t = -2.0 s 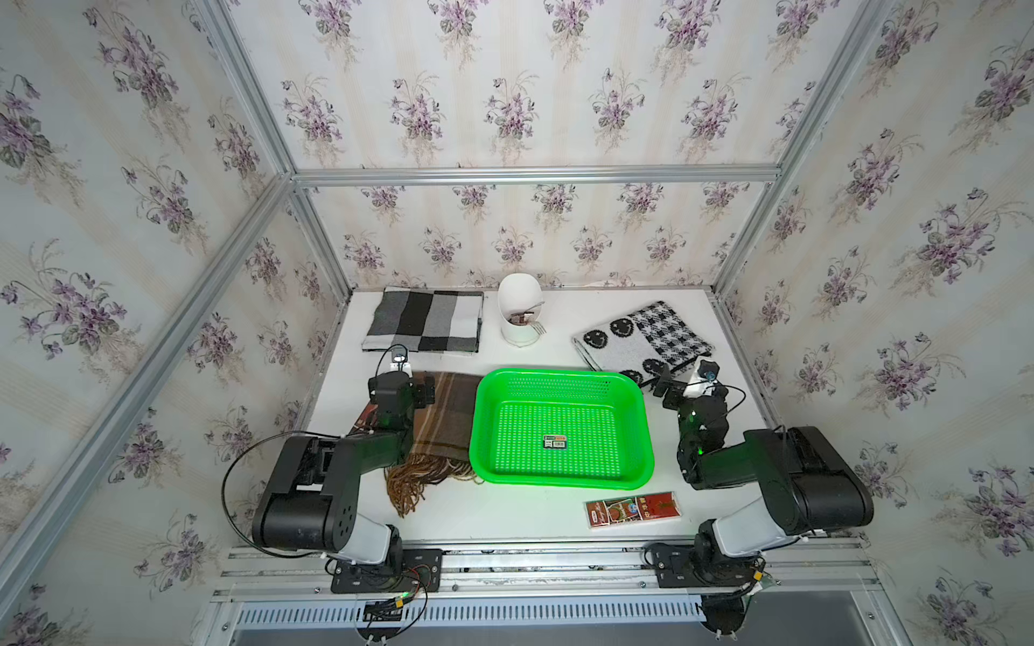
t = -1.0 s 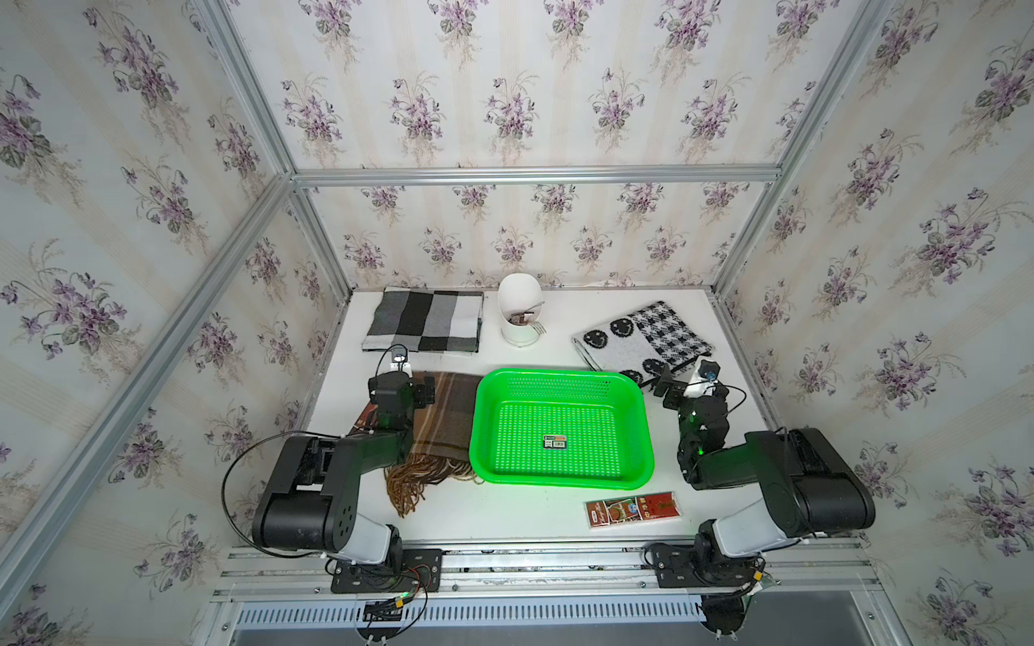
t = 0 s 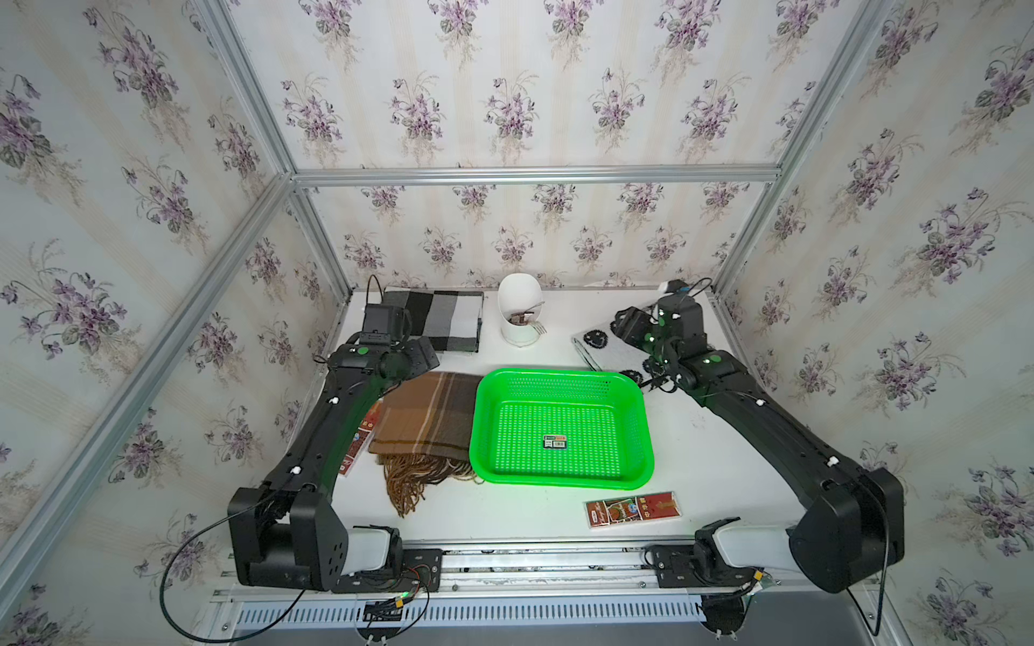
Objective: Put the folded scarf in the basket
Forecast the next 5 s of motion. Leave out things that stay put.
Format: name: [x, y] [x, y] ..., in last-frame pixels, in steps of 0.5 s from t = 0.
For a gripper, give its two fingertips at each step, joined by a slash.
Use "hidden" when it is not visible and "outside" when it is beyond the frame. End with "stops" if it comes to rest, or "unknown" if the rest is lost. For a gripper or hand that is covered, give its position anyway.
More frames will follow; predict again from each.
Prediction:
green plastic basket: [562, 426] [562, 426] [565, 424] [592, 427] [626, 413] [646, 405] stops
robot's left gripper: [396, 375]/[432, 357] [460, 410]/[492, 403] [480, 416]/[486, 416] [510, 411]/[514, 410] [542, 406]/[545, 405] [555, 402]/[574, 394] [422, 413]/[455, 391] [376, 485]/[402, 448] [375, 473]/[399, 435] [388, 455]/[403, 428] [402, 440]/[404, 435]
robot's right gripper: [616, 315]/[639, 326] [601, 334]/[623, 344] [603, 335]/[626, 344] [610, 325]/[632, 335] [615, 323]/[638, 333] [613, 331]/[638, 342] [517, 363]/[543, 367] [479, 378]/[504, 384] [480, 390]/[503, 396] [473, 385]/[495, 391] [485, 392]/[485, 392]

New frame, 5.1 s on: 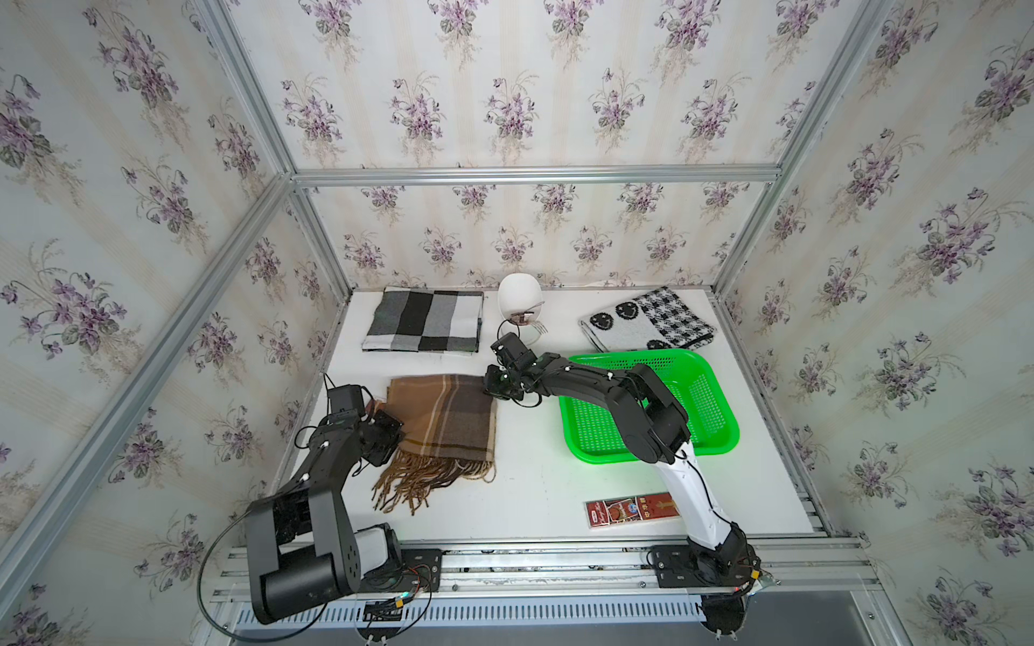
brown plaid fringed scarf: [438, 431] [453, 422] [463, 412] [486, 385] [557, 369] [637, 368] [640, 407] stops
robot's left gripper: [403, 437]/[403, 435] [414, 413]/[416, 412] [423, 414]/[424, 412] [442, 379]/[444, 377] [524, 351]/[526, 350] [598, 368]/[600, 367] [601, 415]/[603, 414] [592, 425]/[608, 421] [584, 420]/[617, 411] [605, 417]/[628, 411] [596, 422]/[618, 417]
robot's right gripper: [485, 391]/[486, 391] [492, 376]/[493, 377] [503, 370]/[504, 370] [523, 338]/[525, 338] [619, 297]/[621, 297] [677, 320]/[679, 321] [678, 366]/[680, 367] [672, 366]/[674, 368] [679, 354]/[696, 365] [670, 403]/[683, 411] [672, 419]/[692, 429]

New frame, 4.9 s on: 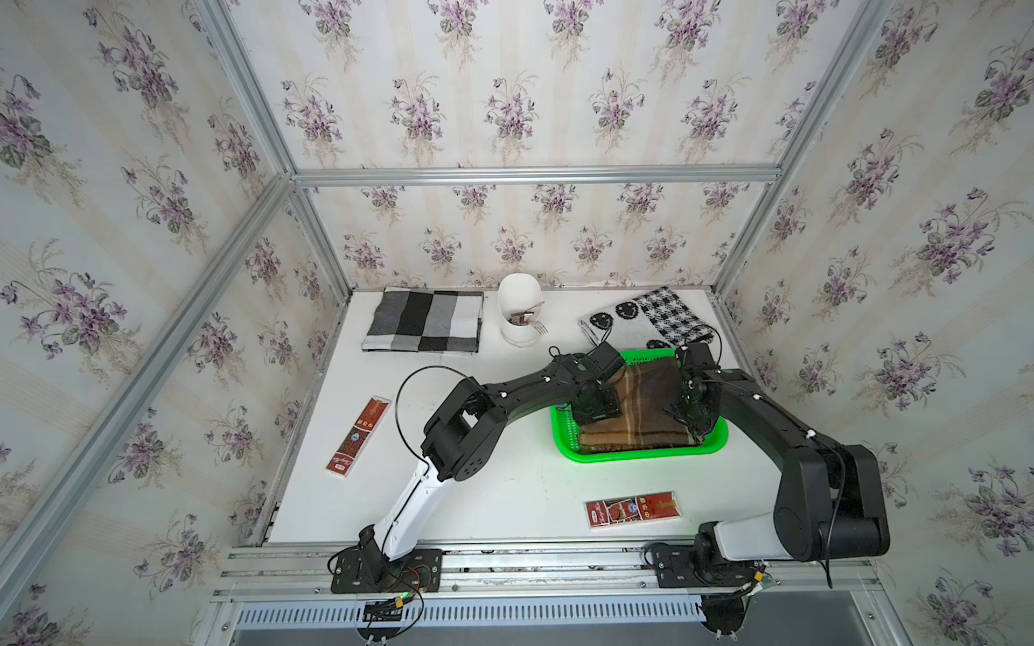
robot's left gripper: [597, 421]/[619, 416] [592, 418]/[614, 414] [580, 415]/[602, 410] [583, 388]/[610, 384] [550, 387]/[582, 384] [545, 407]/[574, 405] [536, 412]/[559, 411] [444, 380]/[470, 367] [414, 371]/[429, 347] [425, 356]/[432, 340] [436, 358]/[437, 356]
robot's right gripper: [673, 413]/[693, 423] [682, 421]/[683, 422] [692, 427]/[694, 428] [696, 387]/[714, 398] [712, 375]/[732, 389] [705, 375]/[726, 390] [696, 362]/[717, 376] [608, 351]/[629, 358] [569, 357]/[590, 361] stops

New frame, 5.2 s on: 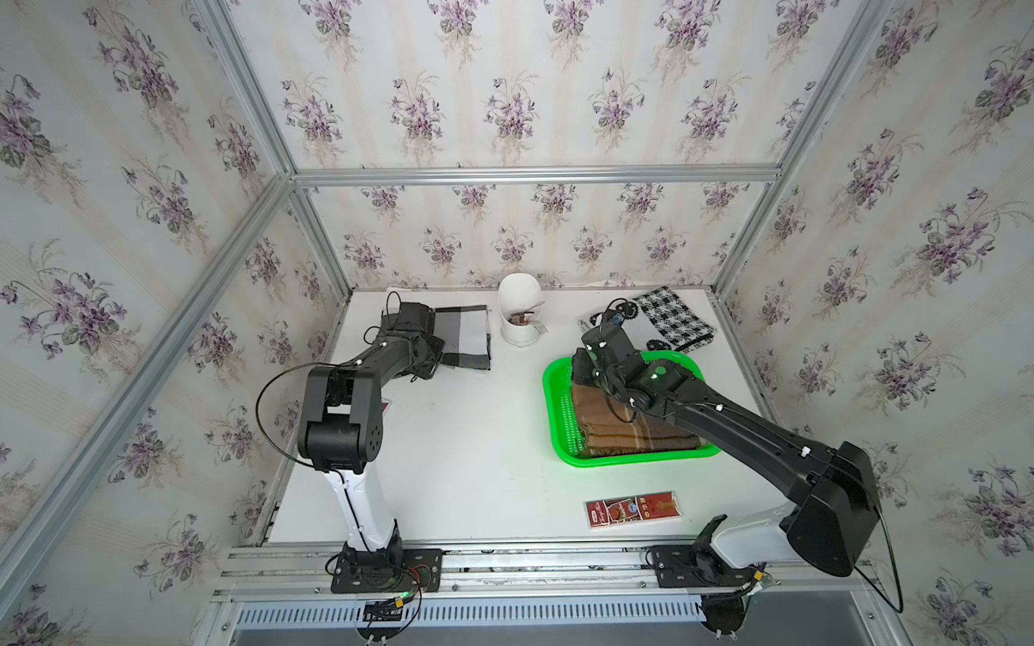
grey and black block-check scarf: [435, 336] [451, 367] [460, 391] [466, 408] [470, 422] [470, 422] [470, 422] [475, 420] [483, 418] [496, 410] [547, 389]
robot's left gripper: [438, 361]/[439, 360] [457, 395]/[458, 394] [469, 419]/[470, 418] [474, 446]/[475, 445] [417, 443]/[437, 416] [398, 476]/[416, 445] [411, 466]/[424, 443] [421, 439]/[422, 437] [434, 415]/[435, 412] [447, 390]/[449, 387] [488, 373]/[490, 371]
robot's right gripper: [573, 359]/[594, 363] [558, 370]/[579, 373] [532, 376]/[552, 379] [511, 379]/[531, 381] [509, 410]/[530, 411] [515, 384]/[536, 386] [513, 387]/[530, 387] [519, 387]/[522, 387] [510, 385]/[513, 385] [505, 374]/[508, 374] [554, 337]/[557, 337]

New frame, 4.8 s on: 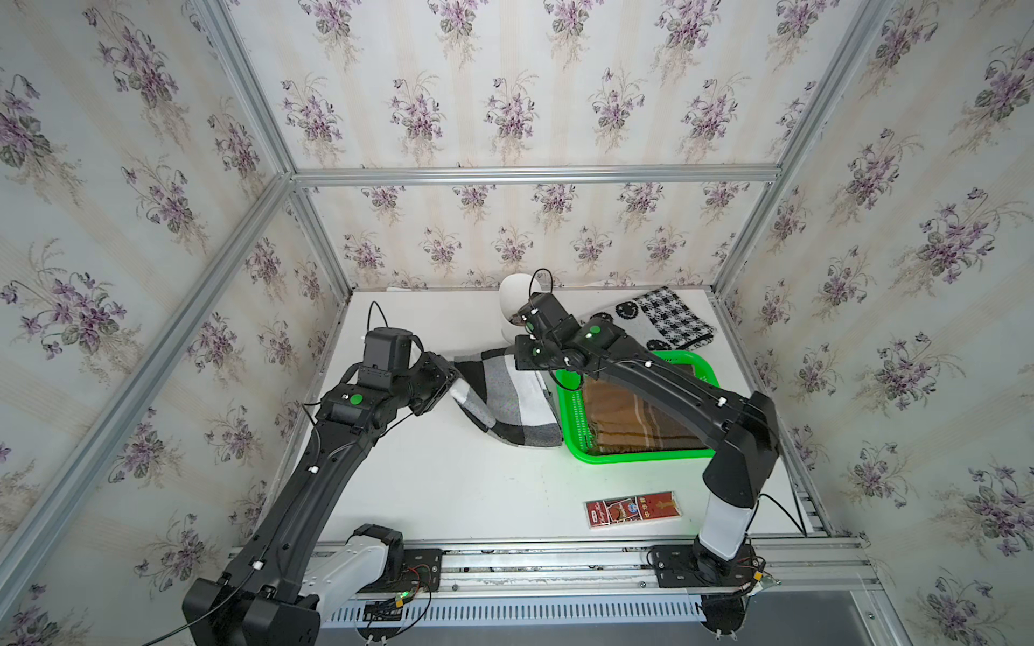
green plastic basket: [648, 407] [648, 407] [648, 407] [648, 407] [648, 407] [648, 407] [648, 407] [648, 407] [583, 406] [525, 414] [498, 417]
grey and black block-check scarf: [509, 396] [604, 378] [661, 394] [659, 399] [658, 404] [656, 405] [648, 407] [648, 407] [583, 406] [526, 414] [498, 417]
robot's left gripper: [456, 377]/[458, 374] [548, 370]/[551, 368] [612, 383]/[615, 381] [606, 402]/[609, 401] [602, 415]/[605, 414] [585, 426]/[614, 414] [565, 400]/[589, 390] [556, 416]/[577, 410] [504, 415]/[511, 413] [426, 433]/[432, 431] [413, 437]/[420, 435]
robot's right gripper: [520, 354]/[523, 354] [631, 332]/[634, 333] [689, 354]/[692, 356] [685, 354]/[688, 355] [684, 362]/[687, 364] [679, 360]/[702, 373] [697, 344]/[715, 356] [693, 349]/[711, 361] [691, 345]/[708, 357] [679, 338]/[697, 351] [636, 359]/[659, 388]

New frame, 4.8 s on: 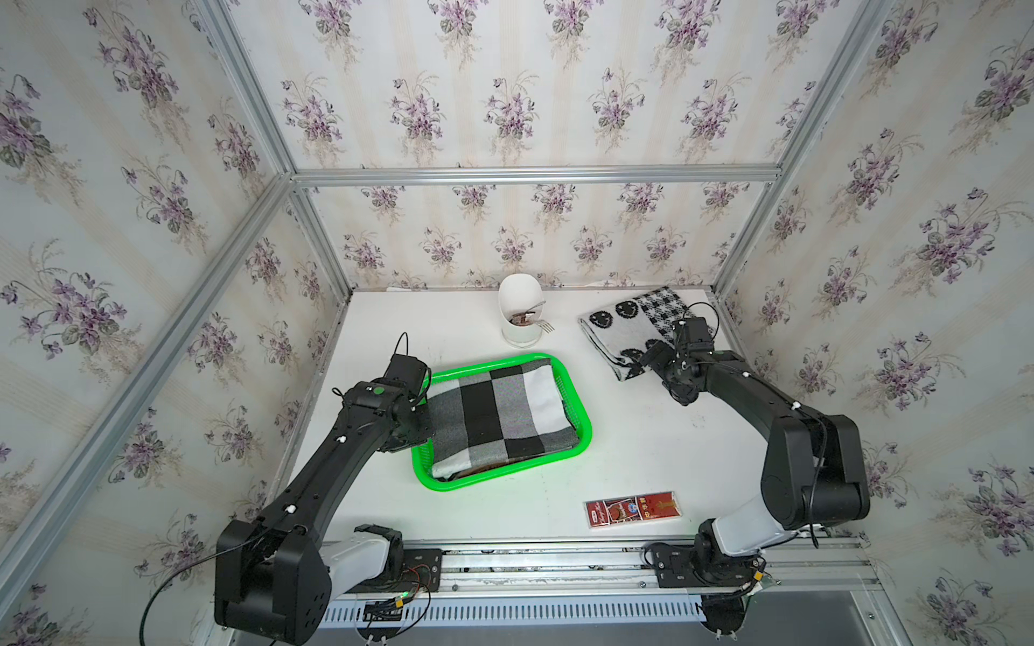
green plastic basket: [499, 418] [495, 413] [493, 410] [493, 410] [493, 410] [493, 409] [492, 408] [476, 405] [465, 402] stops
grey and black block-check scarf: [499, 418] [496, 413] [494, 410] [494, 410] [494, 410] [494, 409] [493, 408] [479, 405] [469, 402] stops
black and white smiley houndstooth scarf: [646, 329] [646, 331] [644, 342] [639, 368] [635, 390] [635, 391] [635, 391] [628, 389] stops
robot's left gripper: [413, 439]/[420, 437] [404, 422]/[420, 417] [395, 395]/[430, 381] [498, 385]/[529, 378] [546, 396]/[575, 391] [586, 420]/[609, 414] [625, 451]/[652, 436] [595, 448]/[622, 433] [588, 437]/[622, 423] [584, 433]/[619, 412] [578, 438]/[608, 413]
robot's right gripper: [645, 361]/[672, 388] [624, 356]/[640, 383] [631, 379]/[632, 380] [626, 428]/[626, 430] [610, 438]/[610, 440] [647, 373]/[664, 407] [685, 308]/[711, 328] [673, 314]/[700, 332] stops

